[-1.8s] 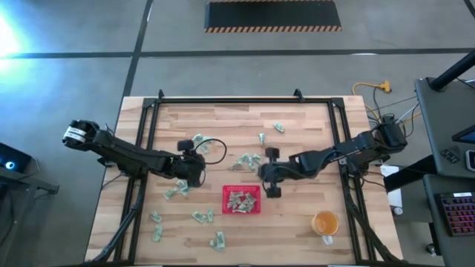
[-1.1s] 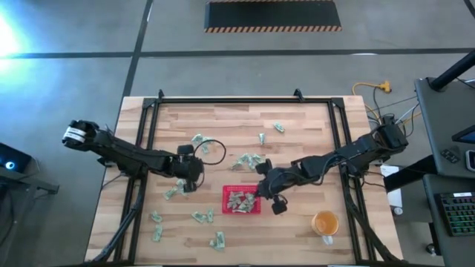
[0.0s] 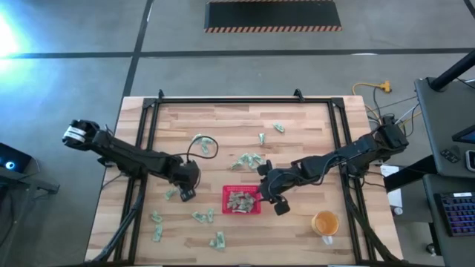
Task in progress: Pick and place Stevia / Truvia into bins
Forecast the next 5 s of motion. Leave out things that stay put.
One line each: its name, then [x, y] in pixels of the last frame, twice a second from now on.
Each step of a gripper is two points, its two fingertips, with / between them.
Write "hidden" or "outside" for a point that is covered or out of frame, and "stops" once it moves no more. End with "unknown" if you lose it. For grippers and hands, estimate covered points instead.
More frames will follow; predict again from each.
robot's left gripper: [189, 180]/[192, 187] [187, 183]/[190, 189] [190, 186]/[190, 186] [204, 185]/[204, 185] [204, 182]/[204, 185] [206, 182]/[206, 187] [208, 183]/[208, 187] [208, 185]/[208, 185] [217, 178]/[217, 178] [224, 176]/[224, 176] [233, 194]/[233, 194]
robot's right gripper: [259, 200]/[256, 195] [259, 200]/[257, 195] [259, 200]/[257, 195] [259, 198]/[257, 194] [259, 198]/[258, 194] [259, 198]/[258, 195] [260, 198]/[258, 194] [259, 198]/[258, 195] [260, 197]/[259, 195] [264, 192]/[263, 189] [265, 190]/[264, 187]

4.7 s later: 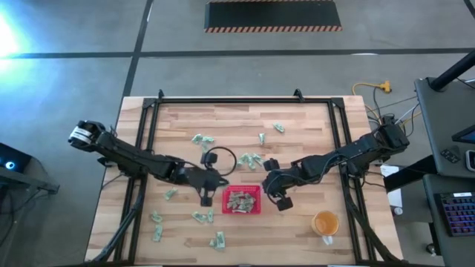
green sweetener packet: [258, 159] [258, 159] [258, 159] [258, 159] [258, 159] [258, 159] [258, 159] [258, 159] [258, 164] [256, 185] [252, 192]
robot's left gripper: [228, 183]/[228, 183] [234, 196]/[234, 196] [234, 196]/[234, 197] [228, 188]/[226, 197] [206, 178]/[206, 186] stops
robot's right gripper: [265, 192]/[264, 189] [265, 189]/[265, 186] [266, 189]/[265, 186] [269, 171]/[269, 168] [261, 160]/[261, 156] [261, 163]/[262, 156] [261, 161]/[262, 157] [261, 159]/[261, 159] [259, 170]/[259, 170] [260, 191]/[260, 191] [256, 195]/[256, 195]

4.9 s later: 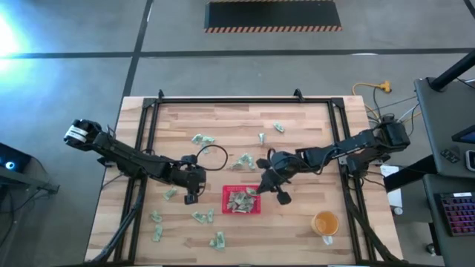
green sweetener packet: hidden hidden hidden hidden hidden hidden hidden [226, 192] [231, 200] stops
robot's left gripper: [204, 178]/[204, 186] [203, 178]/[203, 185] [202, 178]/[203, 185] [196, 178]/[197, 185] [196, 181]/[196, 187] [196, 184]/[196, 185] [209, 186]/[209, 186] [227, 192]/[227, 192] [230, 200]/[230, 200] [230, 199]/[230, 200] [230, 194]/[227, 202]
robot's right gripper: [256, 193]/[256, 193] [255, 195]/[255, 195] [257, 197]/[254, 192] [257, 195]/[255, 191] [257, 195]/[255, 192] [258, 193]/[256, 190] [271, 168]/[271, 165] [272, 168]/[272, 165] [272, 168]/[272, 165] [271, 168]/[271, 165] [265, 144]/[267, 141]

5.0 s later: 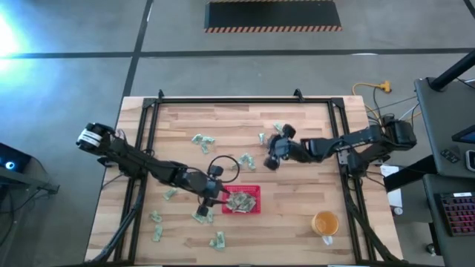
green sweetener packet: [261, 139] [261, 139] hidden hidden hidden hidden [248, 200] stops
robot's left gripper: [230, 194]/[227, 202] [218, 183]/[217, 191] [215, 182]/[214, 190] [214, 183]/[213, 191] [213, 183]/[213, 191] [210, 183]/[209, 191] [206, 183]/[206, 191] [206, 184]/[206, 192] [209, 199]/[208, 207] [212, 209]/[211, 216] [213, 209]/[211, 216]
robot's right gripper: [265, 144]/[267, 141] [262, 139]/[265, 135] [258, 142]/[263, 136] [260, 141]/[261, 139] [257, 144]/[257, 144] [251, 179]/[251, 179] [249, 199]/[249, 199] [249, 197]/[249, 196] [252, 200]/[250, 194] [257, 197]/[255, 193] [257, 197]/[255, 193]

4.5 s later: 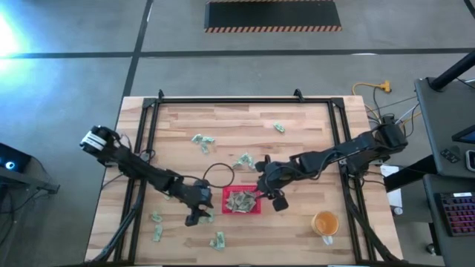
green sweetener packet: [210, 215] [210, 215] [210, 215] [207, 215] [210, 203] [228, 199] [232, 198] stops
robot's left gripper: [212, 209]/[211, 216] [213, 209]/[211, 216] [213, 210]/[211, 217] [209, 214]/[209, 214] [213, 201]/[213, 202] [229, 197]/[229, 198] [233, 198]/[233, 198] [233, 194]/[231, 202] [222, 188]/[221, 197] stops
robot's right gripper: [257, 197]/[255, 193] [257, 197]/[255, 193] [257, 197]/[255, 193] [256, 196]/[255, 193] [263, 193]/[262, 190] [271, 176]/[271, 173] [274, 173]/[274, 171] [275, 164]/[275, 162] [279, 135]/[280, 133] [278, 127]/[280, 125] [278, 129]/[284, 124]

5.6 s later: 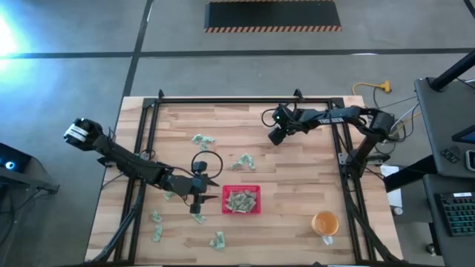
green sweetener packet: [278, 128] [278, 128] [272, 132] [261, 151] [253, 174] [252, 187] [250, 195] stops
robot's left gripper: [219, 186]/[218, 195] [219, 186]/[218, 195] [219, 186]/[218, 195] [219, 186]/[218, 195] [219, 186]/[218, 195] [219, 186]/[218, 195] [219, 186]/[218, 195] [208, 203]/[206, 211] [204, 213]/[200, 221] [201, 213]/[198, 221] [200, 214]/[198, 218]
robot's right gripper: [278, 133]/[284, 129] [280, 131]/[281, 130] [275, 134]/[275, 134] [262, 154]/[262, 153] [254, 184]/[254, 183] [256, 194]/[256, 194] stops

